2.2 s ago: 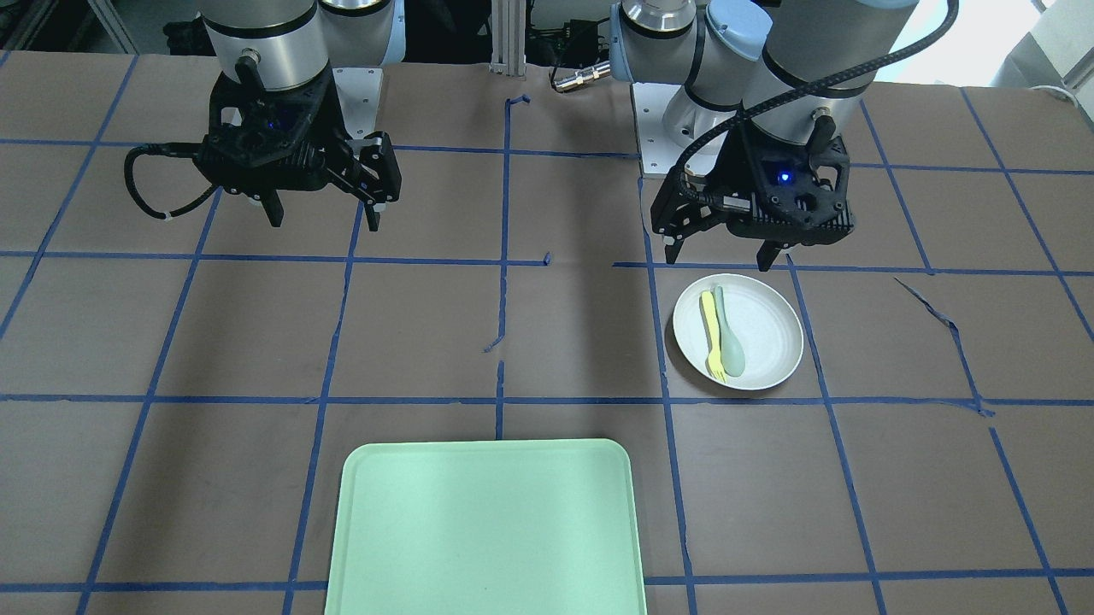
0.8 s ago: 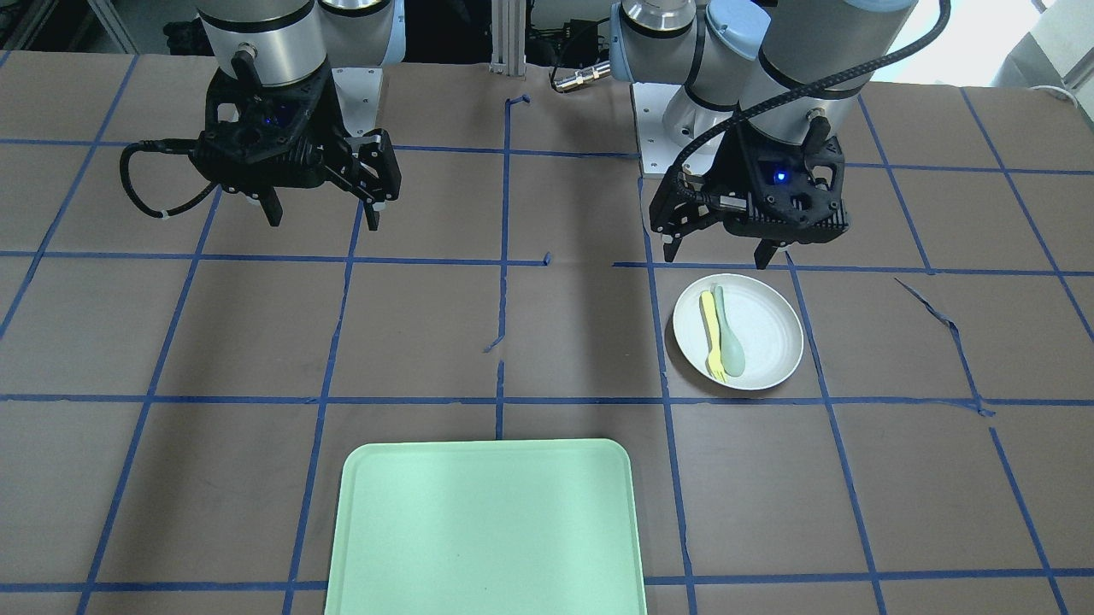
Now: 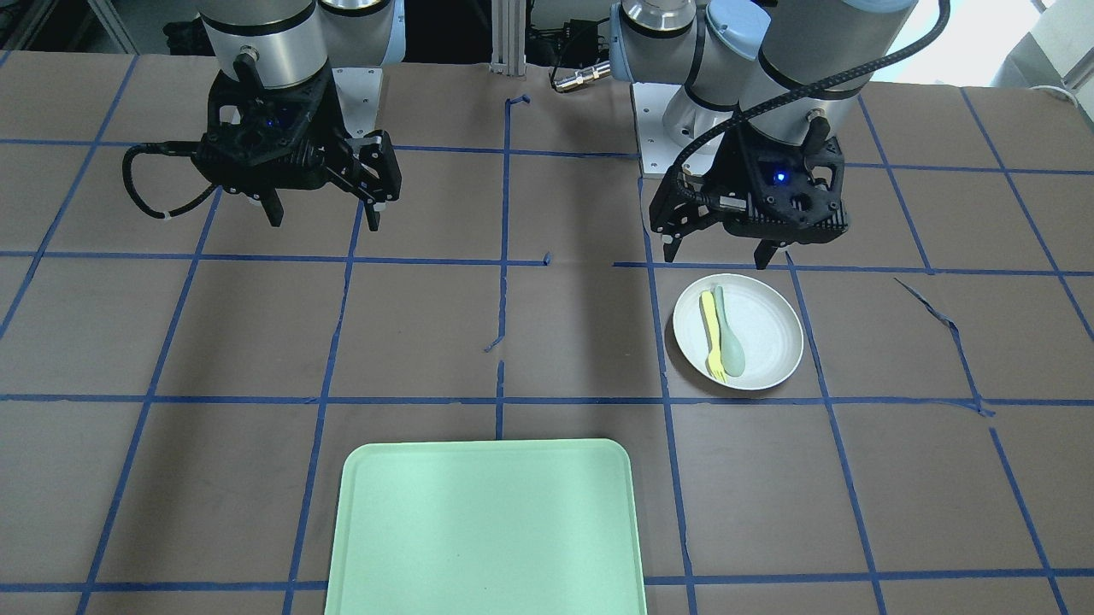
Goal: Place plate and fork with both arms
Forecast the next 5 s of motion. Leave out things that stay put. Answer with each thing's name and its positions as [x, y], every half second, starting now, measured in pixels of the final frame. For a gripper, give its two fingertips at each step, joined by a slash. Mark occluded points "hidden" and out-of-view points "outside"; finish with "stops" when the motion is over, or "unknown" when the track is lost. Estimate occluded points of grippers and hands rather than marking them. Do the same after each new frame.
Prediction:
white round plate: [738, 331] [738, 331] [738, 331] [738, 331] [739, 331] [743, 331] [693, 366] [629, 409] [541, 493] [494, 545] [489, 548]
yellow plastic fork: [711, 335] [711, 335] [711, 335] [711, 335] [712, 335] [717, 335] [666, 369] [602, 412] [516, 499] [470, 554] [467, 559]
pale green spoon: [728, 331] [728, 331] [728, 331] [728, 331] [729, 331] [734, 331] [684, 364] [621, 404] [536, 488] [490, 545] [489, 550]
robot's left gripper: [753, 264]/[670, 257] [753, 264]/[670, 257] [785, 287]/[708, 283] [839, 329]/[780, 324] [819, 335]/[771, 330] [802, 335]/[787, 334] [781, 348]/[778, 348] [706, 404]/[703, 403] [602, 508]/[600, 507] [567, 551]/[565, 551] [576, 538]/[552, 537]

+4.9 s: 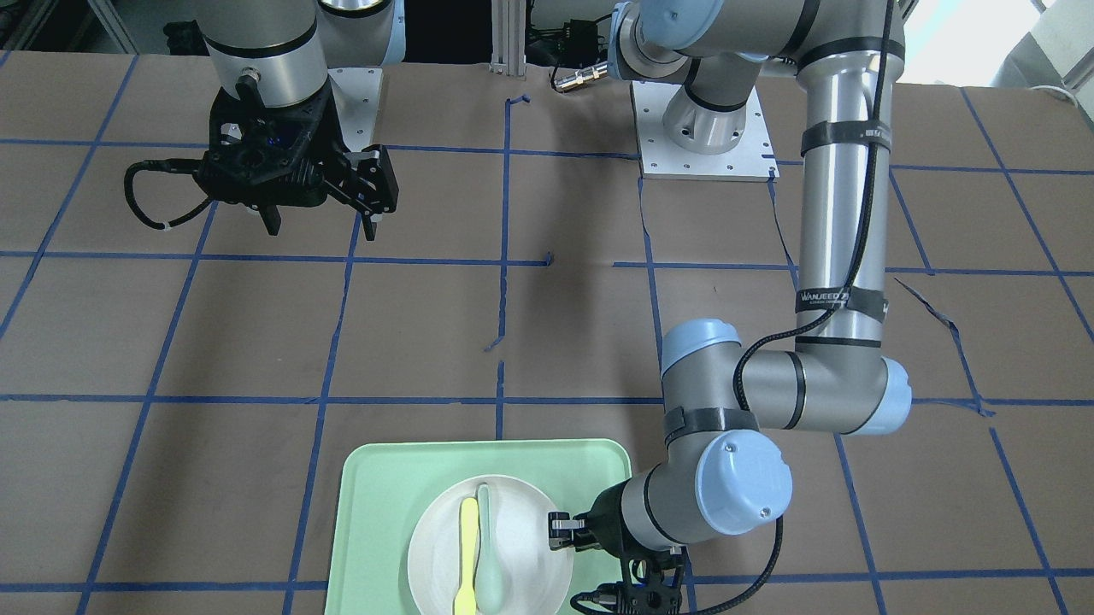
pale green spoon: [489, 550] [489, 550] [489, 550] [489, 550] [489, 550] [489, 550] [489, 550] [489, 550] [489, 550] [495, 550] [522, 552]
robot's left gripper: [570, 544]/[556, 544] [640, 460]/[574, 454] [713, 301]/[632, 297] [727, 260]/[648, 259] stops
robot's right gripper: [370, 237]/[283, 232] [370, 237]/[283, 232] [370, 238]/[283, 233] [371, 244]/[284, 239] [398, 357]/[310, 358] [463, 506]/[386, 513] [477, 532]/[420, 538] [479, 538]/[438, 543] [481, 541]/[441, 545] [474, 544]/[449, 547] [471, 543]/[452, 545]

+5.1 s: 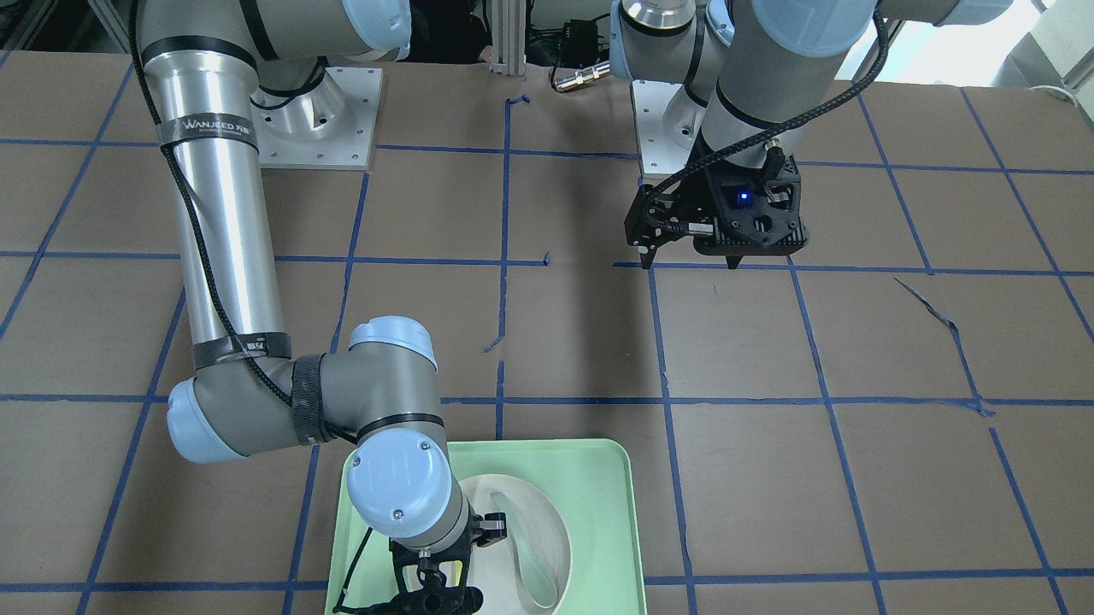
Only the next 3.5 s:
yellow plastic fork: [462, 559] [432, 558] [402, 557] [373, 557] stops
robot's right gripper: [470, 543]/[453, 545] [465, 541]/[451, 543] [420, 527]/[406, 529] [386, 531]/[373, 532] [388, 536]/[372, 537] [382, 463]/[308, 468] [362, 289]/[277, 292] [361, 240]/[276, 243]

